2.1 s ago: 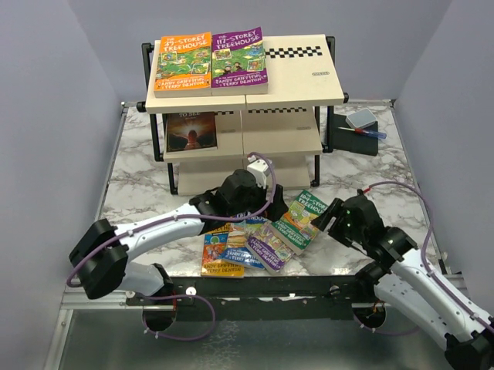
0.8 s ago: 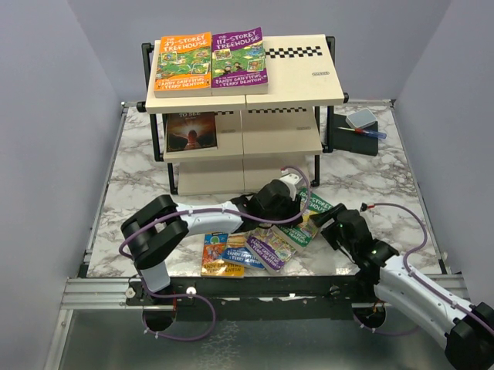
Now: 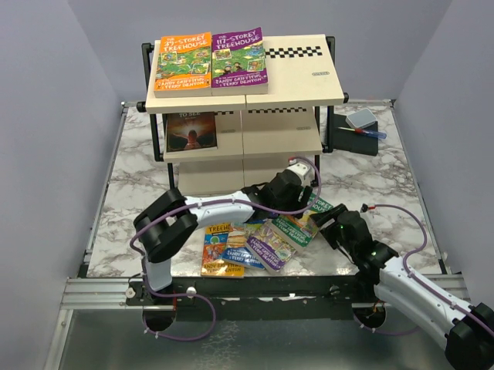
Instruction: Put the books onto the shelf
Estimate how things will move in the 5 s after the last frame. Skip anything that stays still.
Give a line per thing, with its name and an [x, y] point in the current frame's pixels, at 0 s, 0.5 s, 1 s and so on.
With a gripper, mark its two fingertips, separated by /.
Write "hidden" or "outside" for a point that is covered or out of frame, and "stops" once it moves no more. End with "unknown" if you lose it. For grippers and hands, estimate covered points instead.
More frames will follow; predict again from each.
green 104-Storey Treehouse book: [303, 220] [303, 220] [306, 220] [312, 219] [315, 215] [305, 208] [296, 198] [292, 191] [289, 188] [289, 187] [284, 183]
robot's left gripper: [288, 198]/[304, 207] [287, 204]/[301, 211] [291, 208]/[303, 215] [290, 203]/[308, 213] [282, 201]/[303, 211] [275, 206]/[287, 210] [276, 205]/[280, 207] [276, 201]/[279, 201] [276, 197]/[279, 197] [278, 197]/[280, 197] [274, 192]/[275, 192]
robot's right gripper: [313, 215]/[322, 229] [313, 216]/[321, 229] [317, 220]/[319, 223] [324, 221]/[326, 223] [330, 208]/[332, 210] [320, 200]/[322, 200] [306, 189]/[308, 188] [301, 182]/[303, 181] [297, 178]/[300, 177] [300, 179]/[303, 178] [305, 194]/[317, 188]

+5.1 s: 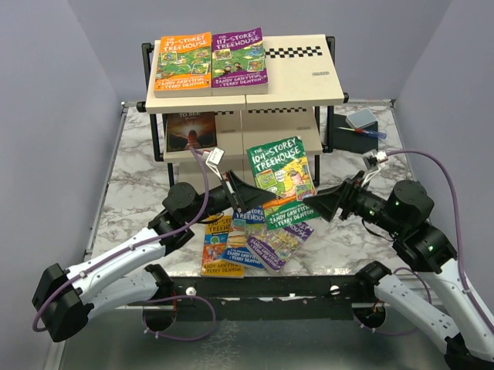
green 104-Storey Treehouse book: [283, 183] [281, 180] [280, 175] [278, 174] [277, 177] [276, 176] [280, 173] [286, 163] [277, 118] [249, 70] [225, 62]
robot's left gripper: [273, 192]/[274, 192] [271, 190]/[272, 190] [270, 185]/[270, 186] [268, 185]/[268, 186] [267, 187]/[267, 189] [266, 187]/[267, 188] [266, 187]/[268, 188] [247, 177]/[260, 182] [215, 176]/[238, 187] [212, 191]/[236, 203] [213, 200]/[237, 212]
robot's right gripper: [304, 198]/[316, 192] [299, 214]/[306, 207] [302, 212]/[303, 204] [305, 208]/[303, 202] [307, 207]/[307, 202] [302, 203]/[303, 201] [305, 202]/[305, 202] [313, 193]/[314, 191] [306, 149]/[306, 149] [269, 94]/[269, 95] [218, 66]/[219, 68]

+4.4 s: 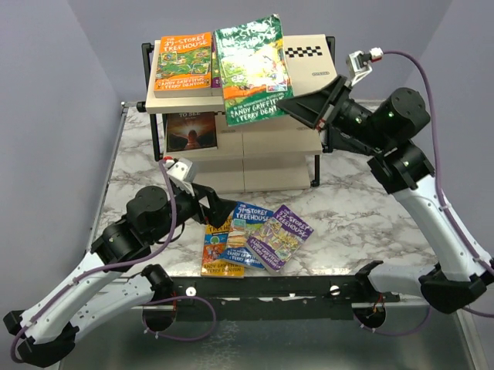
green 104-Storey Treehouse book: [254, 72] [230, 64] [206, 56] [182, 49] [182, 52] [184, 55] [187, 55] stops
robot's left gripper: [212, 189]/[236, 201] [213, 199]/[237, 211] stops
robot's right gripper: [278, 103]/[278, 104] [225, 69]/[226, 71] [198, 59]/[199, 62] [195, 68]/[196, 71] [194, 66]/[198, 74] [197, 64]/[203, 76] [198, 60]/[209, 72] [197, 65]/[210, 75] [200, 68]/[215, 76] [208, 69]/[226, 74] [211, 67]/[226, 71]

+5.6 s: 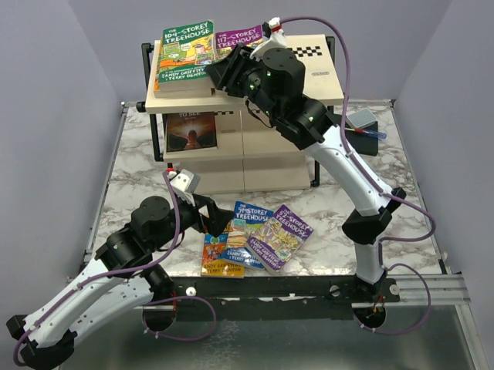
robot's left gripper: [211, 199]/[234, 211] [211, 199]/[234, 211] [211, 199]/[234, 211] [211, 199]/[234, 211] [212, 199]/[235, 211] [212, 199]/[235, 211] [212, 199]/[235, 211] [213, 199]/[237, 212] [223, 204]/[246, 215] [249, 213]/[271, 225] [255, 217]/[278, 227]
robot's right gripper: [205, 68]/[216, 71] [202, 70]/[211, 72] [208, 71]/[219, 73] [278, 58]/[278, 58] [282, 69]/[282, 69] [275, 78]/[275, 78] [267, 80]/[267, 80] [284, 89]/[290, 89] [316, 149]/[334, 151] [308, 211]/[329, 218] [301, 238]/[315, 247]

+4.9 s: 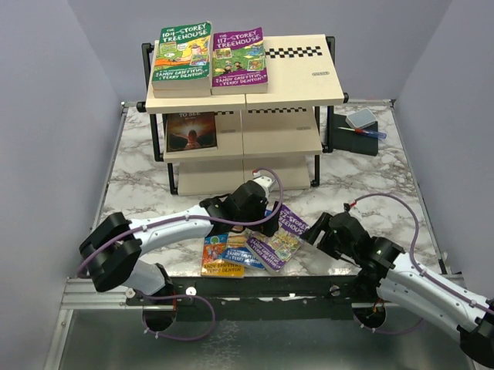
purple 52-Storey Treehouse book: [279, 238] [280, 238] [280, 238] [282, 233] [285, 232] [286, 234] [286, 235] [283, 237] [283, 234] [277, 217] [273, 203]
robot's left gripper: [255, 216]/[278, 227] [259, 220]/[281, 230] [265, 226]/[286, 235] [267, 223]/[287, 231] [274, 223]/[280, 225] [277, 226]/[279, 226] [275, 227]/[284, 229] [279, 247]/[282, 247] [279, 242]/[282, 241] [277, 226]/[280, 226] [270, 213]/[272, 214]
robot's right gripper: [302, 235]/[317, 245] [293, 238]/[300, 248] [297, 245]/[297, 245] [299, 234]/[299, 234] [302, 232]/[302, 232] [302, 233]/[302, 233] [302, 238]/[302, 238] [302, 240]/[302, 240] [300, 235]/[302, 238] [298, 225]/[303, 233] [302, 222]/[306, 223]

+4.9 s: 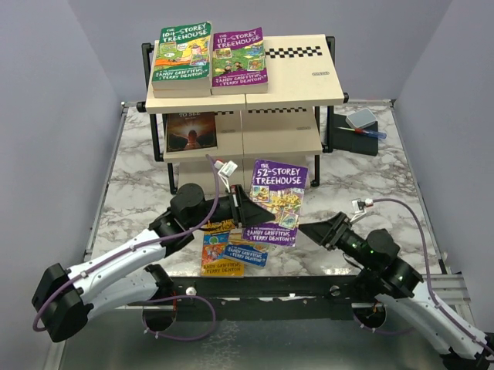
purple 52-Storey Treehouse book: [275, 203] [264, 201] [258, 197] [249, 190] [239, 184] [231, 182] [228, 183] [249, 137] [268, 82] [252, 40] [247, 44]
robot's left gripper: [273, 214]/[275, 215] [262, 211]/[262, 212] [259, 209]/[260, 210] [253, 202]/[253, 203] [245, 195]/[245, 196] [237, 192]/[237, 193] [230, 189]/[232, 193] [204, 181]/[216, 188] [191, 185]/[214, 194] [195, 193]/[219, 203] [195, 194]/[218, 205]
robot's right gripper: [299, 225]/[304, 228] [293, 222]/[296, 214] [284, 224]/[283, 209] [277, 228]/[274, 214] [266, 218]/[265, 205] [252, 206]/[253, 203] [251, 204]/[252, 203] [266, 182]/[267, 180] [277, 122]/[280, 121] [258, 70]/[261, 70] [259, 58]/[261, 60]

